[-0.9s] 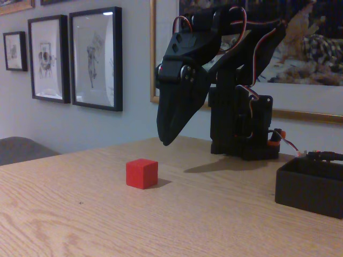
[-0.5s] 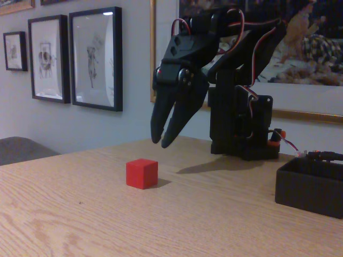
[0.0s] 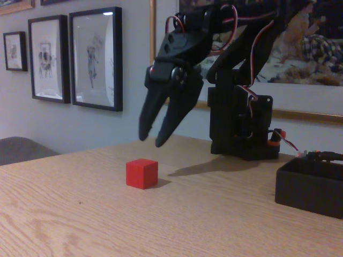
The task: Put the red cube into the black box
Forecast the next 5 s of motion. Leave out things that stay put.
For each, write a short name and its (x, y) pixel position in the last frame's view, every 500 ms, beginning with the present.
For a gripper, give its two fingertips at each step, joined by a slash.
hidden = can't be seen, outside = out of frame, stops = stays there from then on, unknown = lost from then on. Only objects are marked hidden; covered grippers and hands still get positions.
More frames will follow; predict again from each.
red cube: (142, 173) (142, 173) (142, 173) (142, 173) (142, 173) (142, 173) (141, 174) (142, 173) (143, 172) (206, 147) (278, 126)
black robot gripper: (142, 140)/(158, 147) (123, 156)/(142, 160) (110, 170)/(129, 171) (116, 173)/(127, 174) (99, 171)/(129, 171) (106, 169)/(140, 171) (121, 174)/(151, 173) (129, 176)/(153, 174) (137, 178)/(155, 175) (211, 154)/(211, 151) (293, 132)/(276, 130)

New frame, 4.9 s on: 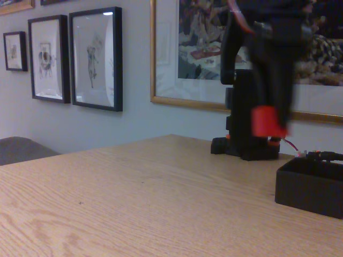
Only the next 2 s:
red cube: (270, 122) (314, 140) (316, 165) (311, 180) (311, 180)
black robot gripper: (283, 128)/(268, 126) (331, 147)/(310, 143) (327, 145)/(304, 143) (275, 137)/(260, 138) (172, 125)/(176, 130)

